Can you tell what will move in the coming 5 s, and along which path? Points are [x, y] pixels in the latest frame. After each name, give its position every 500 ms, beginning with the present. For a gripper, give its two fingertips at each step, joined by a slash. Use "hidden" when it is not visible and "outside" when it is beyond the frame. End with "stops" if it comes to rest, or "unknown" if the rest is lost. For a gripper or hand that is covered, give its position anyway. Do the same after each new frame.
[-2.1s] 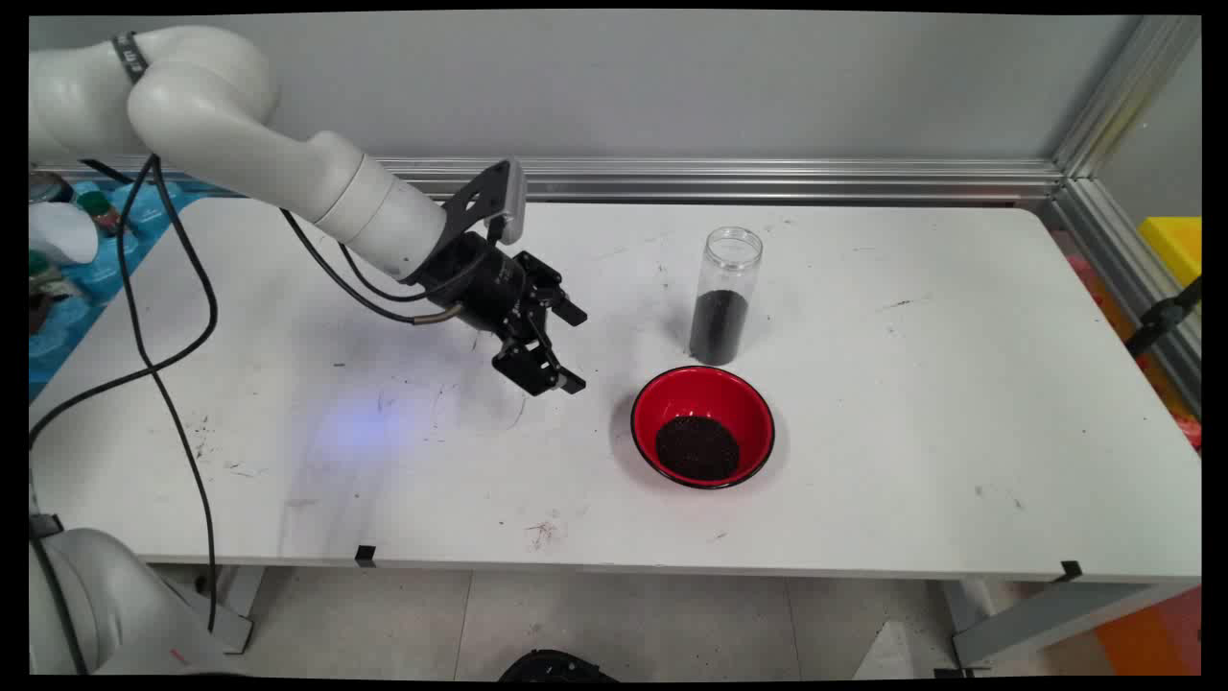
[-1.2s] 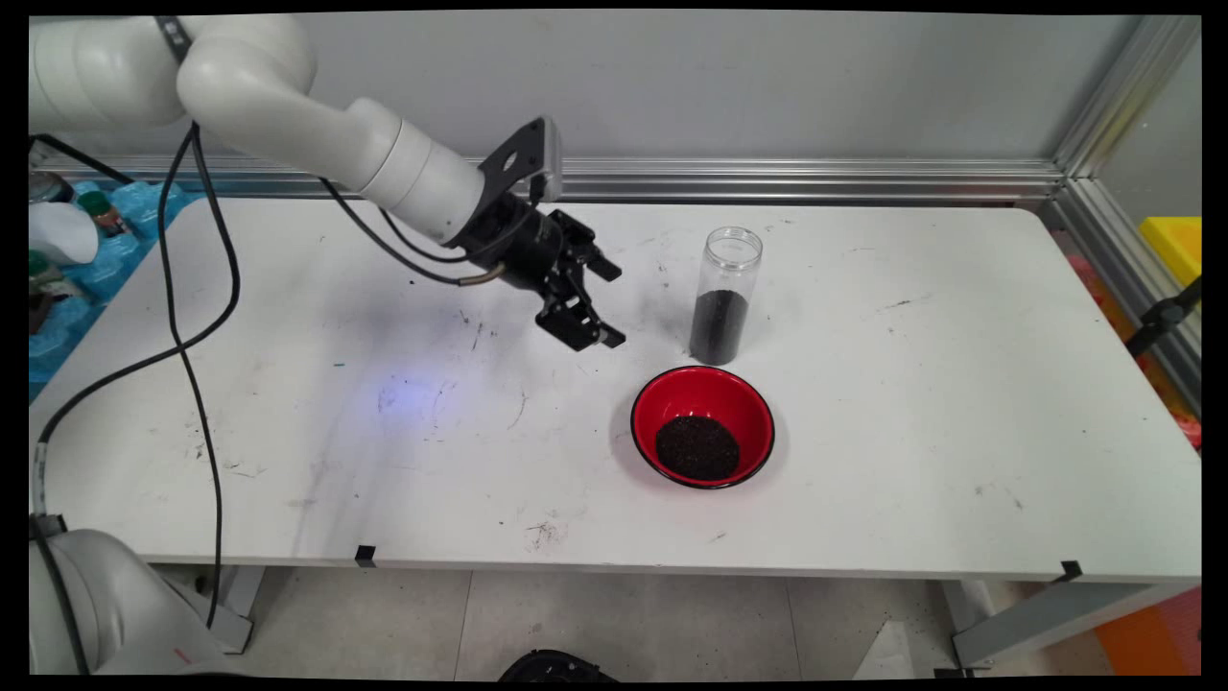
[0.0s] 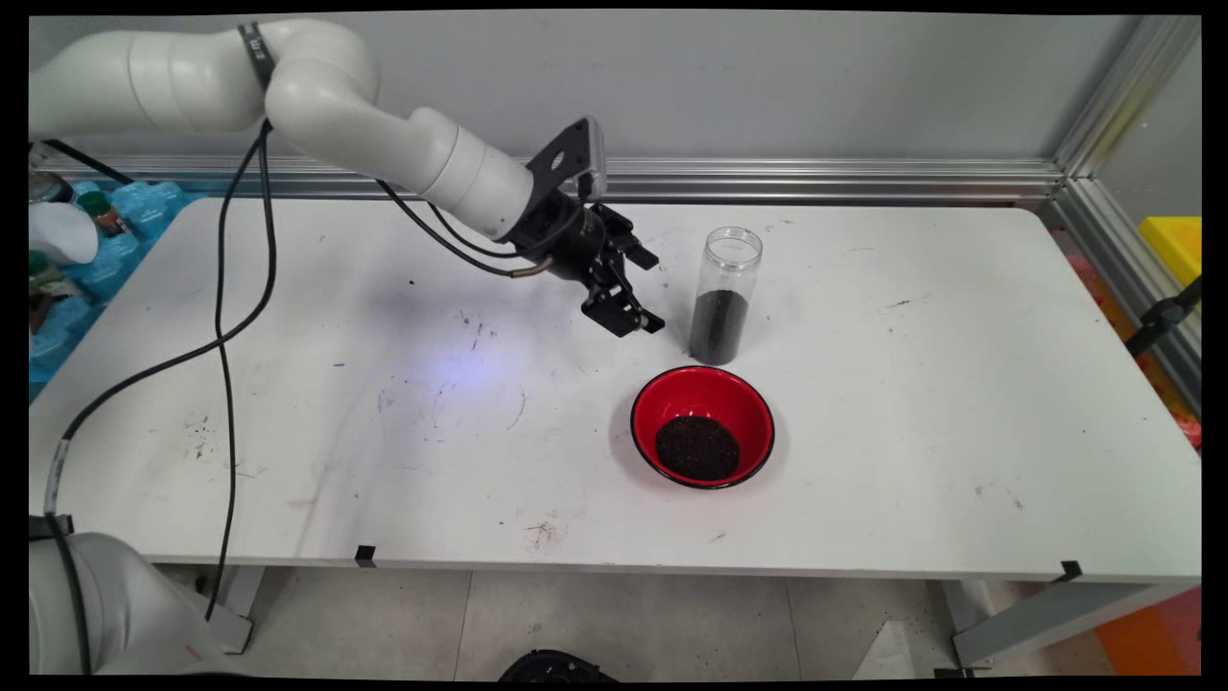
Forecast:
clear jar with dark grains: [725, 296] [725, 296] [725, 296] [725, 296] [725, 296] [725, 296] [726, 296] [728, 293] [730, 274] [733, 246] [738, 223]
black two-finger gripper: [662, 324]/[656, 261] [670, 334]/[664, 271] [679, 339]/[673, 277] [690, 342]/[684, 281] [708, 342]/[700, 285] [718, 348]/[711, 292] [724, 352]/[719, 300] [727, 345]/[724, 302] [728, 327]/[726, 284] [729, 302]/[727, 256] [732, 281]/[730, 232]

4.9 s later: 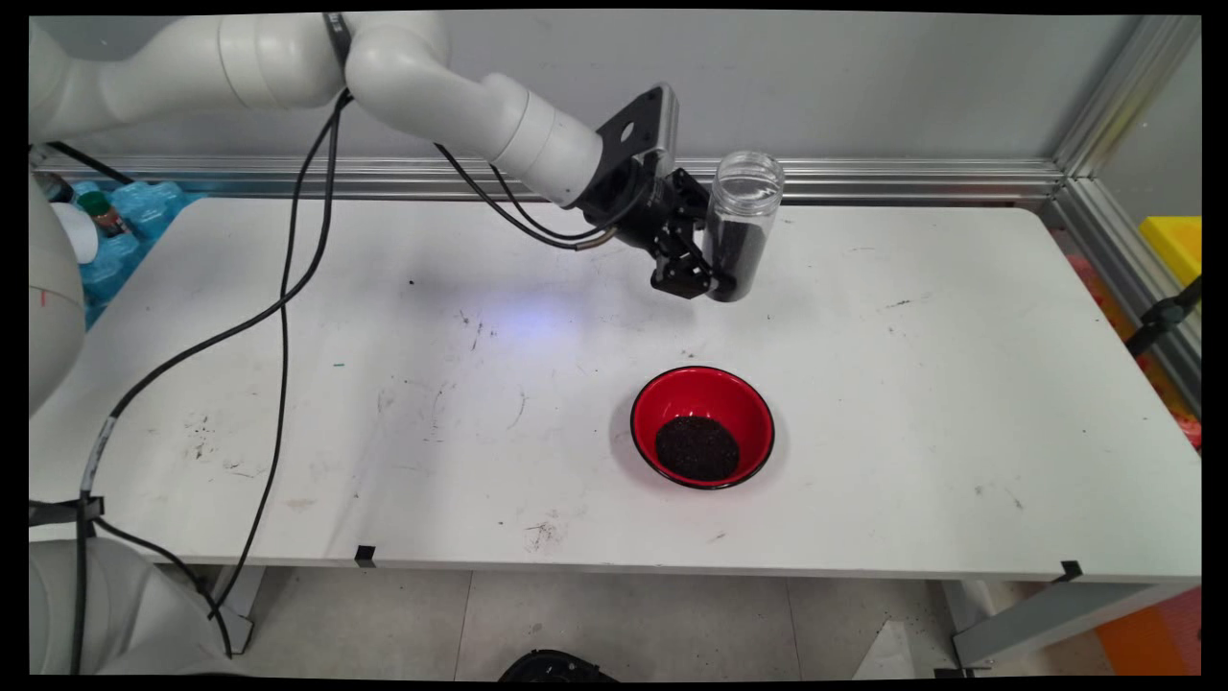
clear jar with dark grains: [739, 225] [734, 215] [725, 219] [718, 241] [711, 262] [710, 274] [710, 279] [710, 280] [708, 282] [716, 276] [727, 268]
black two-finger gripper: [733, 282]/[731, 234] [725, 271]/[727, 220] [716, 269]/[731, 211] [711, 278]/[739, 220] [710, 285]/[741, 232] [712, 286]/[743, 239] [714, 286]/[744, 242] [714, 286]/[744, 244] [714, 284]/[744, 245] [722, 275]/[752, 238] [734, 263]/[763, 227]

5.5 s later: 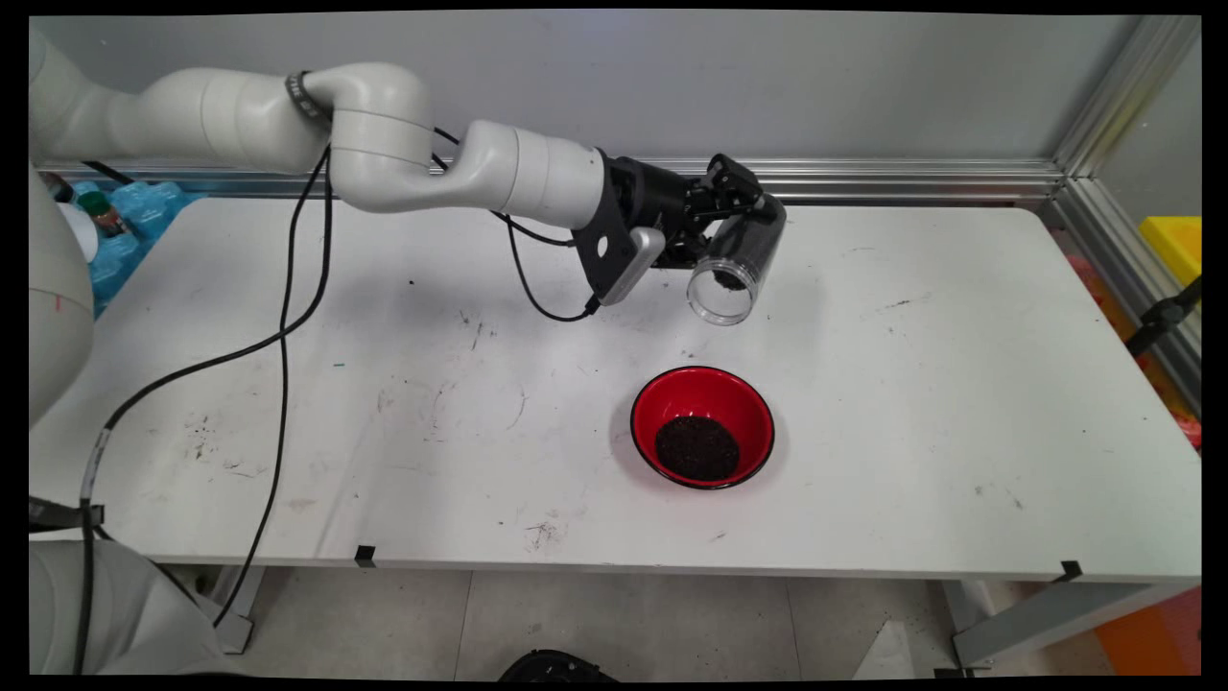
clear jar with dark grains: [737, 261] [736, 269] [734, 278] [734, 284] [736, 286] [740, 289] [745, 292] [746, 298] [748, 304] [751, 311] [752, 315]
black two-finger gripper: [744, 251]/[773, 217] [748, 255]/[774, 226] [751, 258]/[775, 235] [755, 261]/[776, 243] [761, 260]/[781, 246] [767, 259]/[786, 250] [774, 259]/[791, 254] [778, 262]/[795, 261] [781, 266]/[798, 267] [786, 268]/[802, 272] [791, 272]/[807, 277]

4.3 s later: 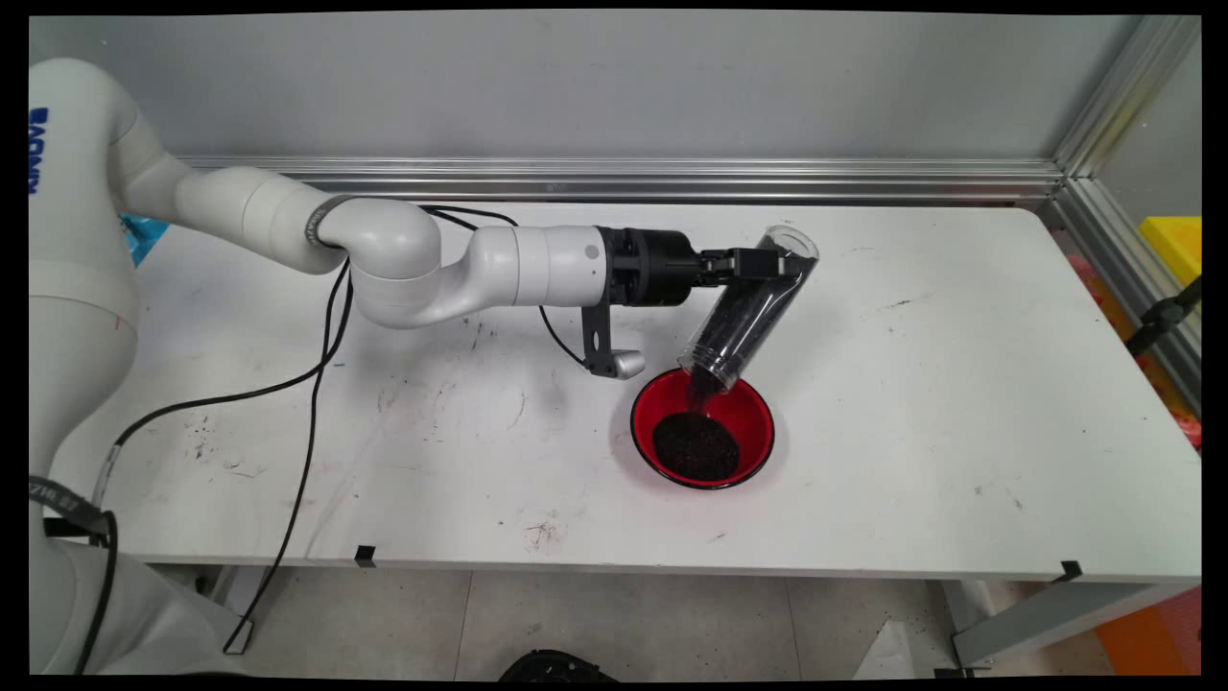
clear jar with dark grains: [750, 309] [751, 314] [754, 318] [759, 319] [761, 319] [761, 319] [757, 320] [751, 315] [743, 304] [738, 288] [740, 268]
black two-finger gripper: [785, 267]/[800, 271] [790, 270]/[805, 275] [794, 273]/[809, 278] [800, 273]/[813, 280] [801, 273]/[815, 280] [801, 273]/[815, 280] [794, 278]/[808, 279] [776, 281]/[795, 269] [758, 283]/[781, 255] [744, 285]/[772, 242] [737, 289]/[767, 233]

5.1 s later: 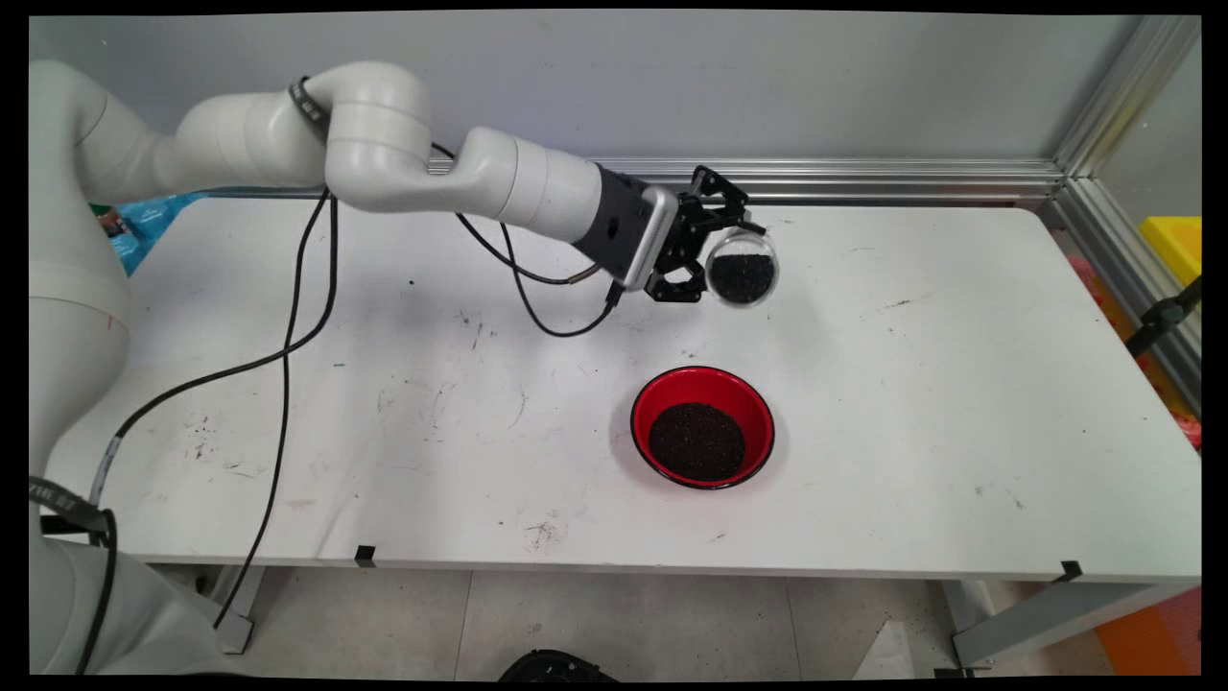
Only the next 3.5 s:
clear jar with dark grains: [741, 265] [759, 233] [748, 222] [738, 234] [736, 252] [731, 269] [728, 279] [723, 286]
black two-finger gripper: [737, 290]/[766, 232] [748, 281]/[764, 225] [742, 278]/[743, 229] [738, 291]/[733, 247] [739, 308]/[732, 268] [735, 323]/[727, 284] [731, 329]/[725, 291] [727, 336]/[721, 298]

